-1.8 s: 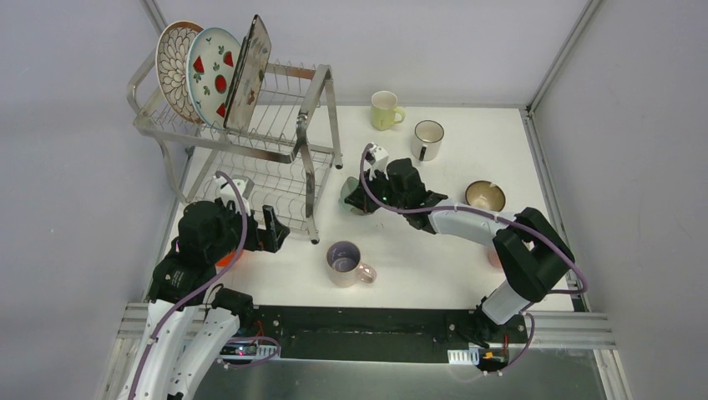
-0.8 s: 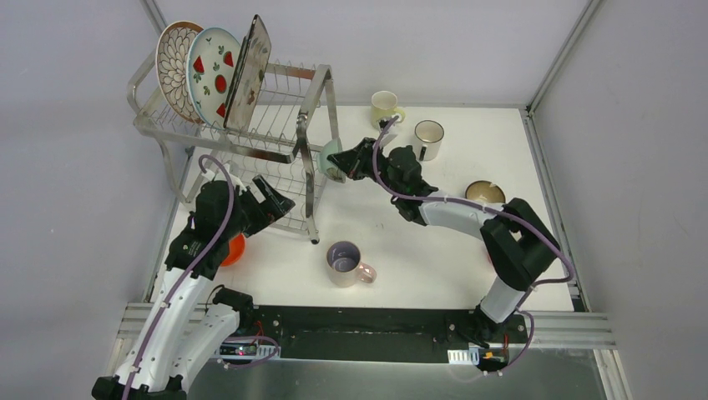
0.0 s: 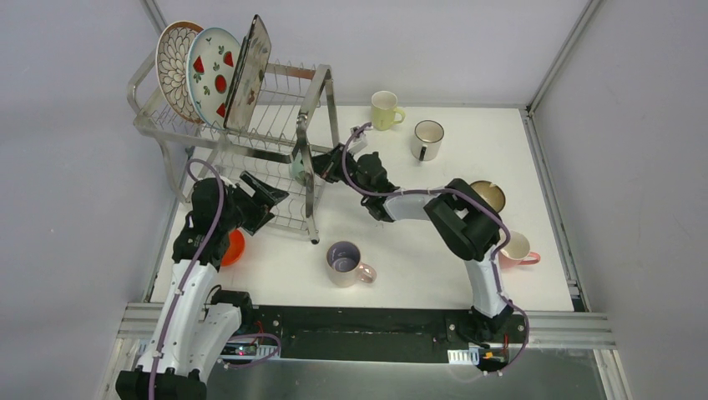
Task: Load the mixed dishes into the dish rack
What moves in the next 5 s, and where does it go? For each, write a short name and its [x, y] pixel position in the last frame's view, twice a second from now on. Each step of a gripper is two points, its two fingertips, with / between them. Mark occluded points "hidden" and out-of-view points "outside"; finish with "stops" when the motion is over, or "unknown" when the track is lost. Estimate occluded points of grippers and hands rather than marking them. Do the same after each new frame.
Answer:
robot's right gripper: [303, 160]/[303, 160] [298, 162]/[298, 162] [302, 162]/[302, 162] [304, 161]/[304, 162] [302, 160]/[303, 160] [304, 162]/[305, 165] [314, 168]/[316, 172] [315, 173]/[318, 178] [316, 178]/[321, 184] [322, 186]/[328, 192] [327, 179]/[340, 188]

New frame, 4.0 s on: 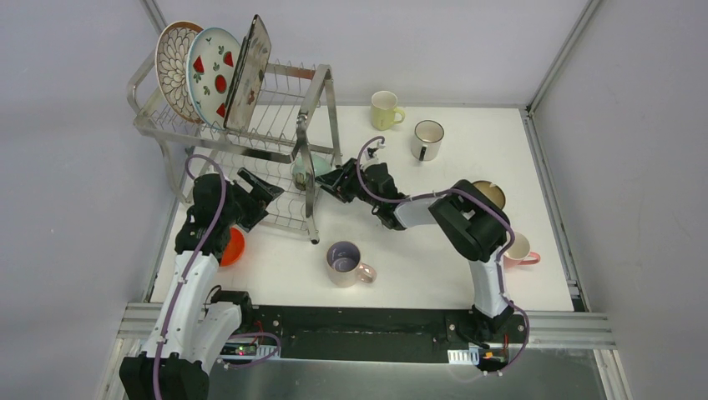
robot's left gripper: [267, 209]/[281, 188] [270, 208]/[285, 187] [280, 205]/[289, 184] [293, 203]/[300, 179] [289, 199]/[298, 176] [286, 201]/[296, 179] [285, 206]/[295, 184] [284, 203]/[295, 181] [288, 191]/[298, 169] [292, 186]/[299, 165] [294, 186]/[300, 164]
robot's right gripper: [316, 178]/[321, 184] [321, 186]/[327, 192] [326, 179]/[339, 188] [337, 178]/[352, 185] [333, 173]/[339, 176] [331, 166]/[334, 168] [317, 154]/[320, 156] [323, 165]/[331, 169] [325, 170]/[335, 174] stops

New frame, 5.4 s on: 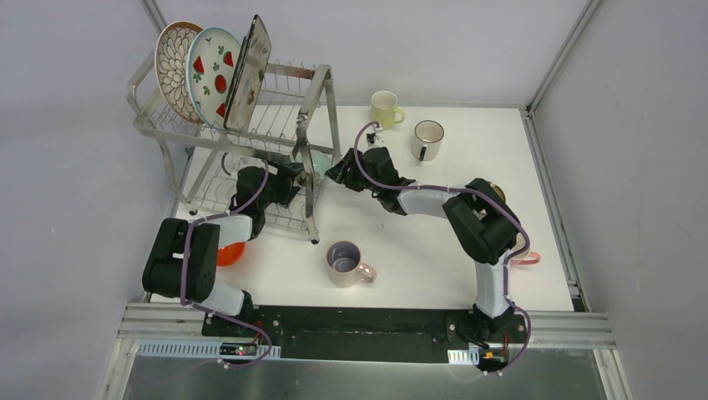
robot's right gripper: [327, 172]/[337, 176] [327, 174]/[337, 178] [327, 174]/[338, 179] [327, 162]/[336, 166] [326, 161]/[331, 163] [323, 162]/[326, 163] [319, 180]/[325, 181] [335, 163]/[345, 166] [359, 160]/[371, 162] [367, 166]/[379, 169] [370, 172]/[383, 175]

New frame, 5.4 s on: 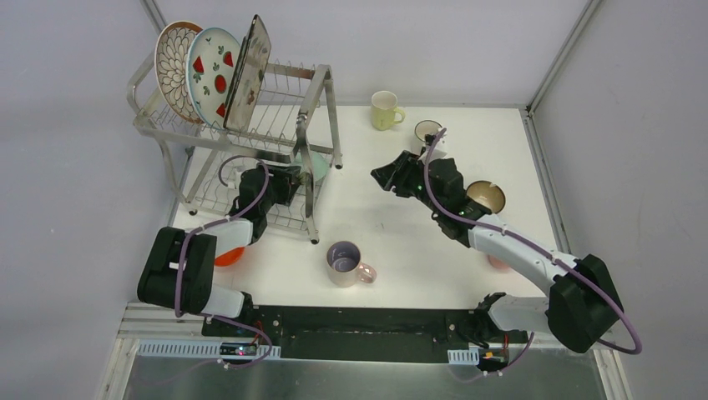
pale green bowl: [310, 169] [306, 168] [302, 167] [298, 165] [294, 164] [290, 163] [286, 162] [282, 161] [278, 159] [273, 158] [269, 157]
robot's left gripper: [296, 182]/[297, 167] [275, 177]/[279, 157] [284, 179]/[290, 162] [307, 177]/[309, 171] [309, 168]/[311, 163] [293, 168]/[296, 162] [288, 167]/[291, 159] [309, 169]/[312, 161] [298, 164]/[300, 158] [268, 161]/[270, 154] [277, 169]/[278, 161]
robot's right gripper: [373, 171]/[385, 174] [376, 176]/[391, 180] [376, 178]/[400, 182] [379, 176]/[403, 181] [379, 177]/[403, 182] [378, 178]/[402, 183] [379, 177]/[404, 181] [379, 177]/[405, 181] [380, 177]/[406, 181] stops

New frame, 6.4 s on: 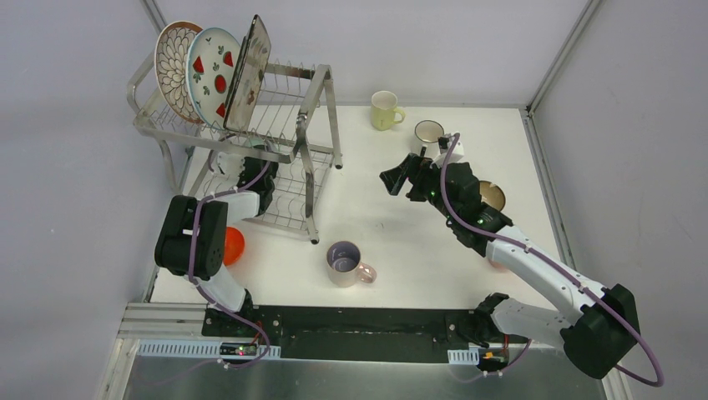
pale green bowl: [258, 154] [256, 153] [254, 153] [251, 152] [249, 152] [247, 151] [245, 151] [243, 150] [239, 150] stops
robot's left gripper: [268, 158]/[269, 153] [265, 158]/[266, 154] [266, 160]/[269, 150] [274, 163]/[275, 160] [270, 164]/[270, 161] [263, 163]/[264, 160] [252, 158]/[253, 153] [260, 162]/[260, 157] [257, 161]/[258, 156] [255, 157]/[256, 152] [252, 157]/[254, 149]

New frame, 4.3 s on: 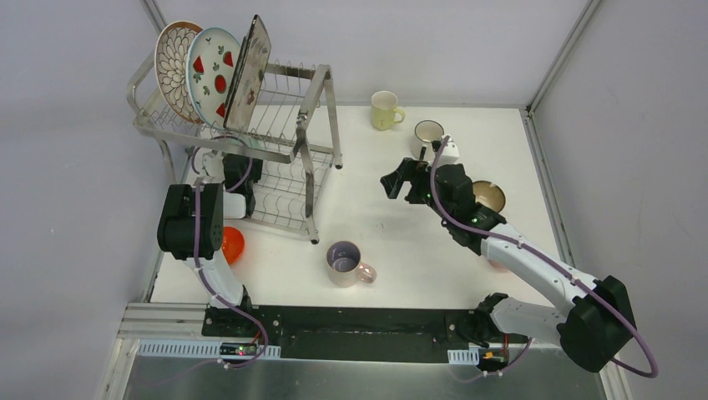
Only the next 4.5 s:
brown patterned bowl: [485, 198] [485, 198] [485, 198] [485, 198] hidden hidden [482, 202] [452, 214] [415, 218] [385, 208]
robot's left gripper: [257, 157]/[258, 153] [254, 156]/[255, 152] [248, 163]/[251, 148] [240, 202]/[254, 175] [256, 234]/[275, 212] [284, 235]/[299, 217] [286, 230]/[301, 216] stops
robot's right gripper: [383, 178]/[410, 180] [383, 179]/[411, 181] [390, 185]/[420, 190] [407, 191]/[438, 199] [435, 191]/[467, 195] [458, 193]/[474, 194] [461, 201]/[467, 201] [443, 205]/[443, 205] [400, 222]/[400, 222] [386, 201]/[386, 201]

